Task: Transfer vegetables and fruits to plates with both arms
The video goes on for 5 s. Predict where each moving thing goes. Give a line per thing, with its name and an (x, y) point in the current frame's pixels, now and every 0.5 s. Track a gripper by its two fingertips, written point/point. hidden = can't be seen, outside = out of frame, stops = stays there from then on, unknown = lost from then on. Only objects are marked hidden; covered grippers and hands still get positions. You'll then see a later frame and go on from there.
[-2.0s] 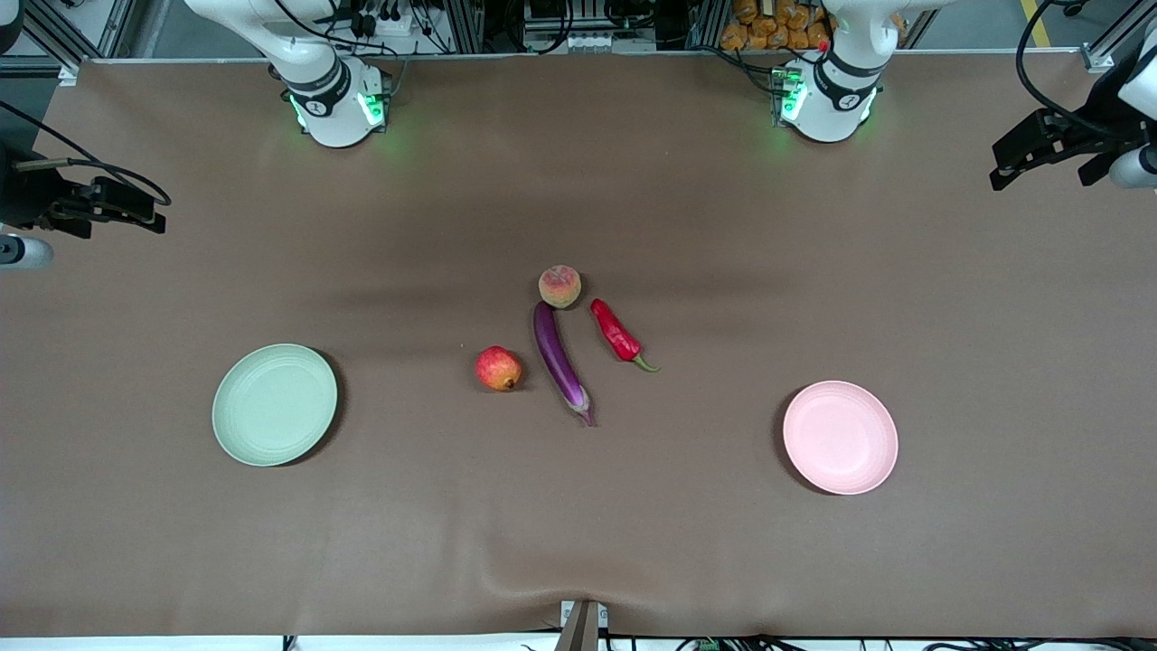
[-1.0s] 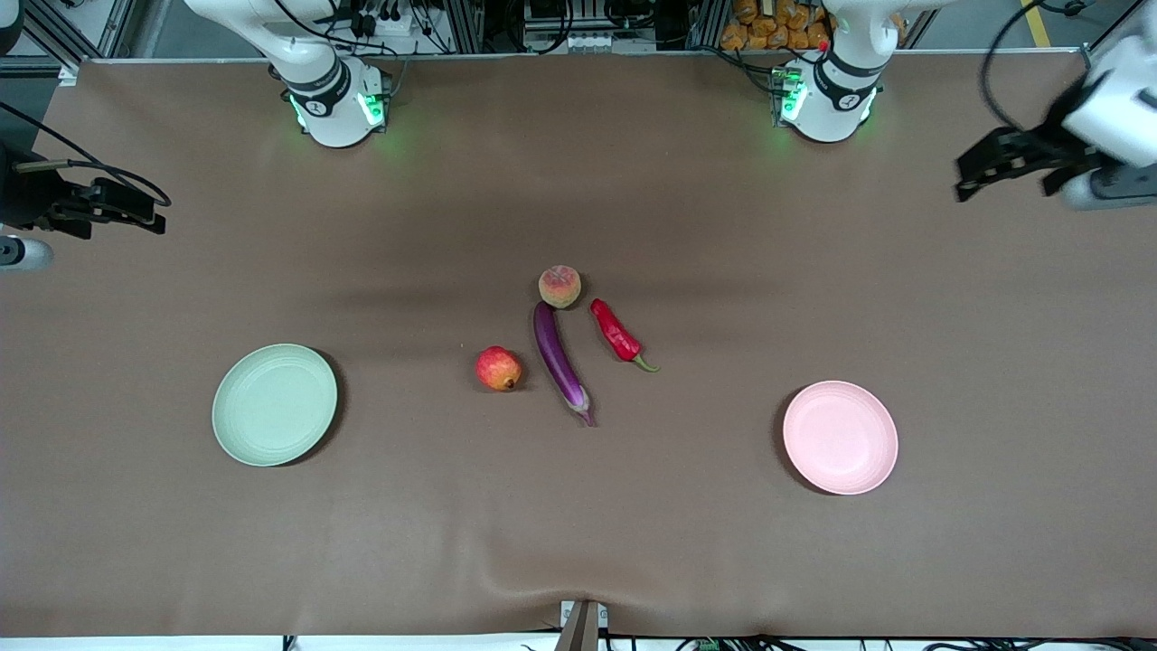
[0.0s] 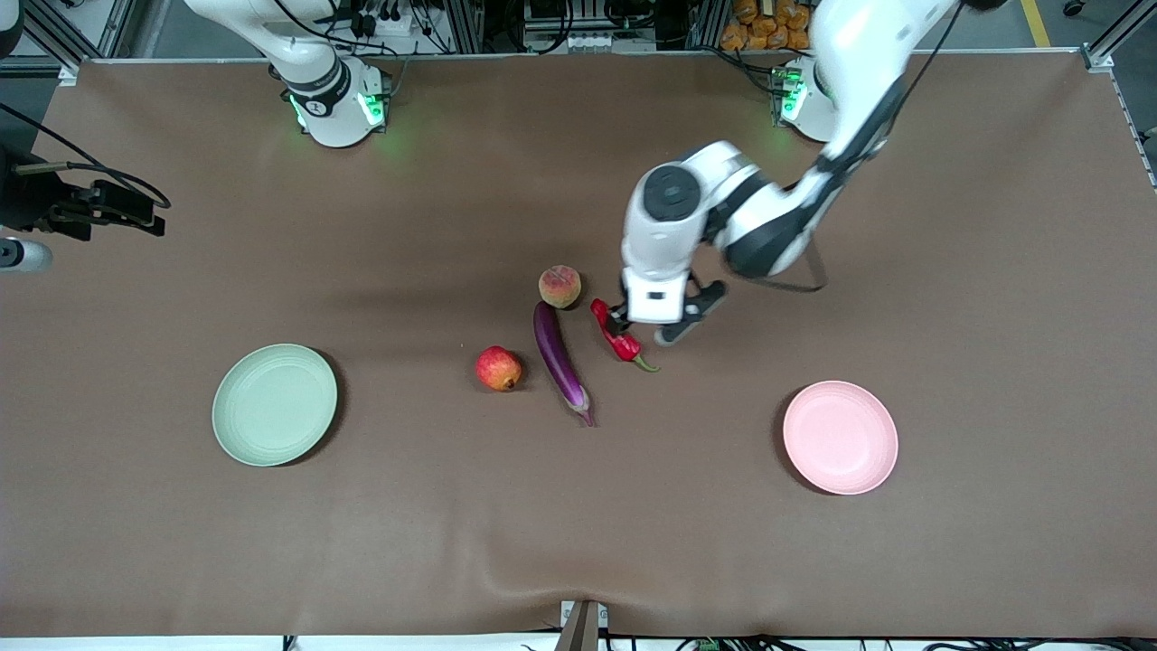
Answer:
red chili pepper: (618, 333) (618, 333) (618, 337) (689, 370) (755, 394) (819, 416) (880, 438) (872, 438) (854, 440) stops
red pomegranate: (497, 369) (497, 369) (497, 369) (497, 369) (497, 369) (497, 369) (497, 369) (496, 370) (456, 384) (385, 390) (302, 406)
robot's left gripper: (618, 332)/(654, 299) (597, 346)/(628, 314) (610, 342)/(621, 330) (675, 377)/(687, 365) (809, 409)/(825, 398) (870, 429)/(887, 419) (877, 447)/(891, 437) (868, 448)/(883, 438) (834, 455)/(874, 427) (715, 425)/(750, 390) (597, 395)/(629, 360)
robot's right gripper: (94, 234)/(162, 229) (95, 235)/(163, 231) (118, 256)/(184, 250) (237, 318)/(296, 308) (413, 346)/(467, 340) (470, 372)/(521, 370) (467, 378)/(516, 375) (471, 373)/(513, 371) (436, 383)/(480, 385) (362, 400)/(409, 399) (275, 414)/(321, 410)

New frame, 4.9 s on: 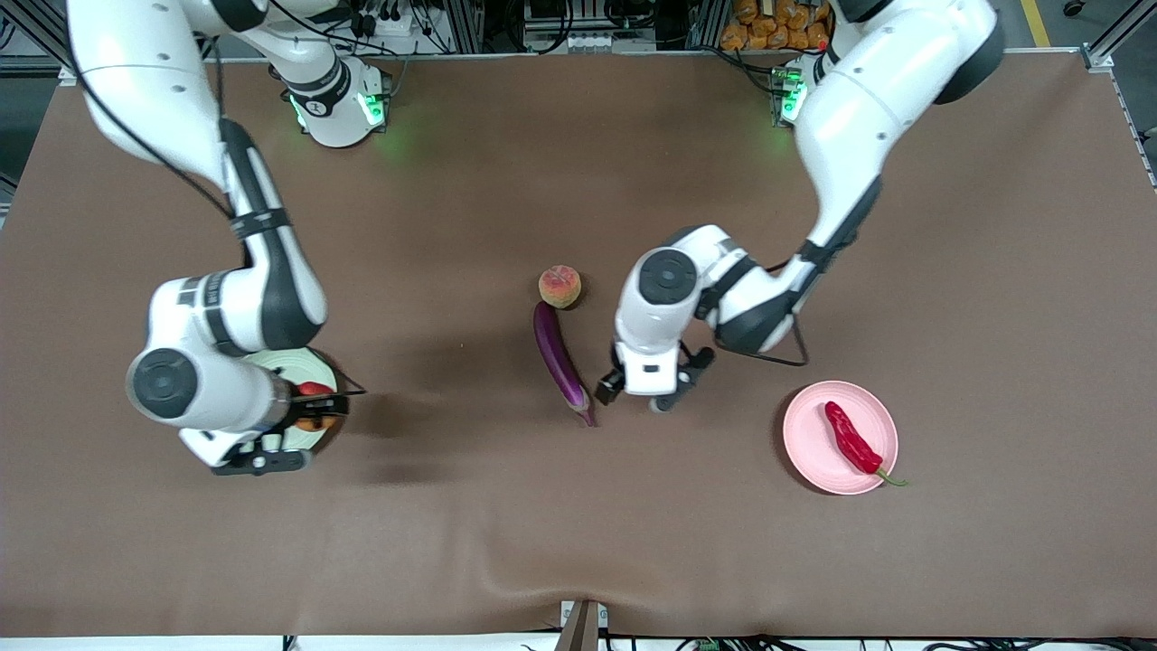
purple eggplant: (562, 362) (562, 362) (562, 362) (577, 387) (592, 411) (709, 444) (830, 462) (846, 457) (837, 455) stops
red pomegranate: (313, 405) (258, 409) (258, 411) hidden hidden hidden (268, 412) stops
pinkish-yellow peach: (560, 286) (560, 286) (560, 289) (560, 289) (560, 289) (560, 289) (560, 289) (560, 289) (560, 289) (560, 289) (544, 306)
robot's left gripper: (610, 396)/(643, 361) (552, 393)/(584, 362) (541, 390)/(573, 362) (548, 386)/(562, 375) (564, 423)/(575, 413) (709, 470)/(721, 458) (849, 492)/(862, 482) (851, 481)/(865, 472) (836, 478)/(852, 466) (849, 480)/(891, 452) (921, 429)/(981, 406)
robot's right gripper: (291, 414)/(338, 410) (235, 417)/(280, 412) (228, 419)/(277, 412) (239, 431)/(289, 420) (272, 427)/(323, 417) (309, 417)/(359, 411) (386, 395)/(436, 388) (492, 336)/(542, 336) (528, 289)/(573, 303) (539, 273)/(580, 292) (529, 296)/(562, 313)

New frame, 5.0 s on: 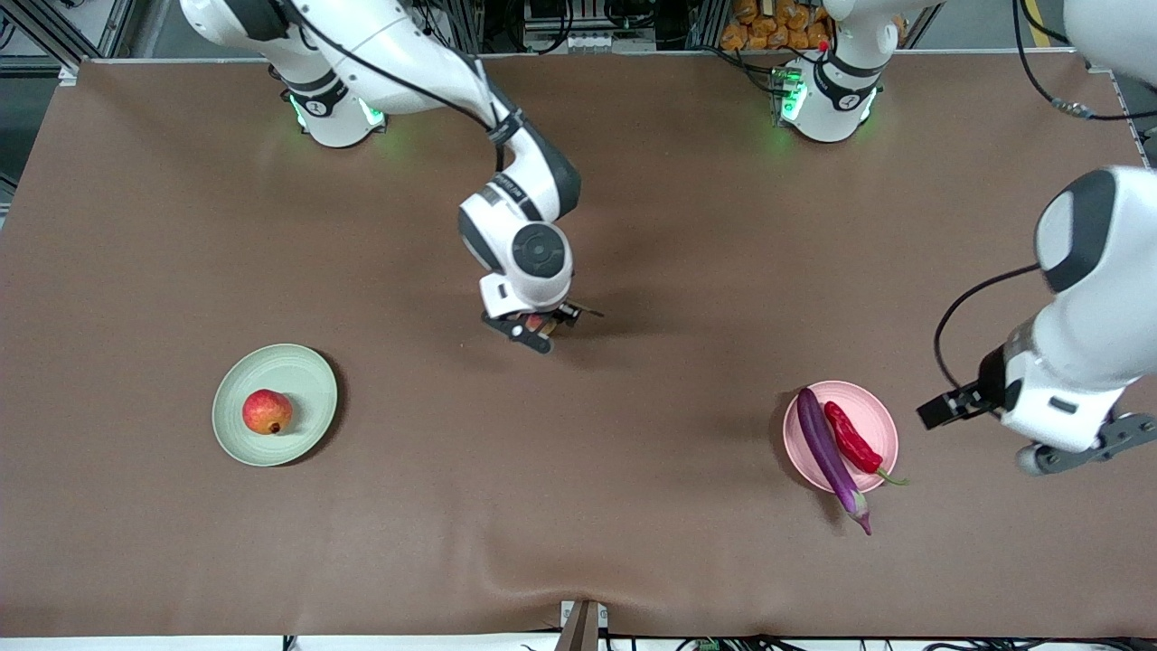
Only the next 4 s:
red pomegranate: (268, 412) (268, 412) hidden hidden (235, 396) stops
pinkish-yellow peach: (539, 311) (390, 387) (300, 419) stops
robot's left gripper: (928, 422)/(989, 400) (1033, 354)/(1098, 335) (1092, 283)/outside (1073, 259)/(1148, 245) (1039, 210)/(1116, 196) (1006, 198)/(1082, 187) (989, 195)/(1066, 185) stops
robot's right gripper: (523, 300)/(556, 317) (373, 374)/(415, 383) (273, 411)/(316, 411) (263, 412)/(316, 411) (220, 420)/(277, 414) (141, 348)/(202, 345) (43, 226)/(115, 226) (70, 217)/(136, 222) (70, 219)/(135, 224)

